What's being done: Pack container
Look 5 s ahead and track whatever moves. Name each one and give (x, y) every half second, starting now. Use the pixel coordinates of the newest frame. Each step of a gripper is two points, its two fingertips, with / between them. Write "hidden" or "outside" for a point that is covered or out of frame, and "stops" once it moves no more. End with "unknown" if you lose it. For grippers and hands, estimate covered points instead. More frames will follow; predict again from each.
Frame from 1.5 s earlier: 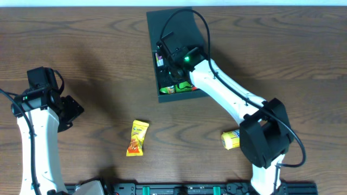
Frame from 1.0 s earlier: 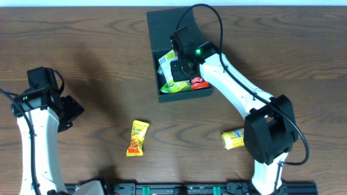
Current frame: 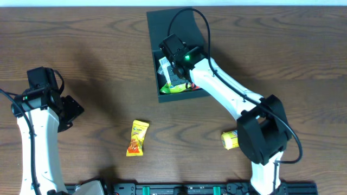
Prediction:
yellow candy bottle: (236, 139) (236, 139) (236, 139) (236, 139) (236, 139) (236, 139) (236, 139) (236, 139) (236, 139) (236, 137) (233, 131)
robot's right gripper: (184, 75)/(184, 75) (194, 68)/(194, 68) (190, 74)/(190, 74) (178, 77)/(178, 77) (184, 76)/(184, 76) (200, 67)/(200, 67) (241, 120)/(245, 122) (237, 126)/(248, 153) (234, 125)/(240, 150) (235, 125)/(240, 147) (230, 122)/(235, 135)

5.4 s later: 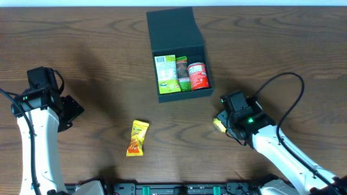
yellow candy bottle: (227, 120) (228, 84) (215, 45) (197, 44) (193, 51) (190, 55) (190, 57) stops
robot's right gripper: (223, 113)/(232, 123) (217, 82)/(232, 86) (204, 54)/(220, 50) (193, 50)/(205, 41) (190, 56)/(199, 46) (185, 63)/(195, 45) (184, 63)/(192, 50) (177, 79)/(196, 71) (147, 130)/(168, 132) (131, 133)/(148, 139) (128, 136)/(145, 141)

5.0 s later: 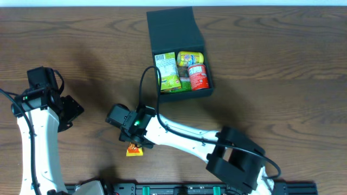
yellow and orange snack packet: (138, 138) (137, 138) (138, 136) (144, 117) (157, 85) (170, 77) (184, 77) hidden hidden hidden (187, 79)
robot's right gripper: (128, 136)/(145, 141) (131, 140)/(142, 142) (135, 140)/(139, 141) (145, 121)/(149, 121) (154, 84)/(156, 84) (180, 66)/(182, 65) (187, 76)/(189, 76) (185, 85)/(190, 85) (183, 72)/(194, 71) (201, 58)/(201, 58) (209, 68)/(214, 68)

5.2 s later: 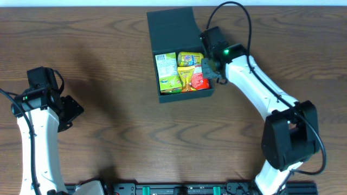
dark box with hinged lid: (179, 56) (179, 56) (179, 56) (181, 57) (178, 73) (178, 100) (178, 108) stops
light green pouch: (168, 72) (168, 72) (168, 72) (169, 73) (164, 90) (162, 119) (162, 129) (162, 130) stops
red can: (198, 77) (198, 77) (198, 77) (200, 80) (195, 101) (193, 133) (193, 142) (195, 143) stops
yellow candy bottle: (191, 59) (191, 59) (191, 59) (192, 61) (189, 79) (189, 108) (189, 117) (190, 118) stops
yellow and orange snack packet: (187, 79) (187, 79) (187, 79) (188, 81) (183, 100) (181, 131) (181, 141) (182, 143) stops
robot's right gripper: (214, 69)/(218, 68) (209, 71)/(215, 70) (209, 72)/(213, 72) (211, 80)/(211, 80) (207, 101)/(207, 101) (211, 137)/(211, 137) (203, 145)/(203, 145) (208, 144)/(208, 144) (199, 124)/(218, 127) (235, 97)/(247, 100) (224, 109)/(224, 109)

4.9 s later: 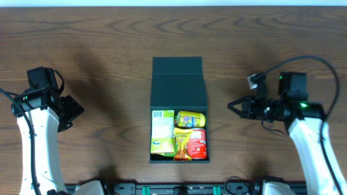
dark box with hinged lid: (179, 110) (179, 110) (179, 110) (179, 110) (179, 110) (177, 107) (174, 104) (174, 105) (176, 114) (180, 132) (180, 132)
red can: (197, 144) (197, 144) (197, 144) (197, 144) (197, 143) (198, 140) (198, 136) (198, 136) (198, 136) hidden hidden
robot's right gripper: (230, 105)/(230, 105) (216, 106)/(216, 106) (215, 97)/(215, 97) (214, 93)/(214, 93) (202, 89)/(202, 89) (195, 74)/(195, 74) (192, 66)/(192, 66) (194, 67)/(194, 67) (200, 67)/(200, 67) (217, 106)/(217, 106) (221, 101)/(221, 101)

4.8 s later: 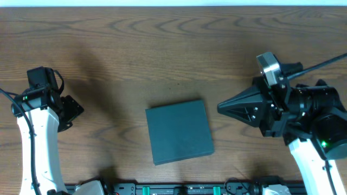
dark box with hinged lid: (180, 132) (180, 132) (180, 132) (180, 132) (180, 132) (180, 132) (180, 132) (179, 129) (175, 106) (172, 83) (171, 81)
robot's right gripper: (218, 109)/(218, 109) (233, 76)/(233, 76) (232, 40)/(226, 53) (190, 100)/(205, 105) (207, 144)/(212, 143) (203, 167)/(203, 167) (185, 169)/(185, 169) (184, 161)/(184, 161) (170, 135)/(170, 135) (169, 109)/(169, 109) (159, 105)/(159, 105)

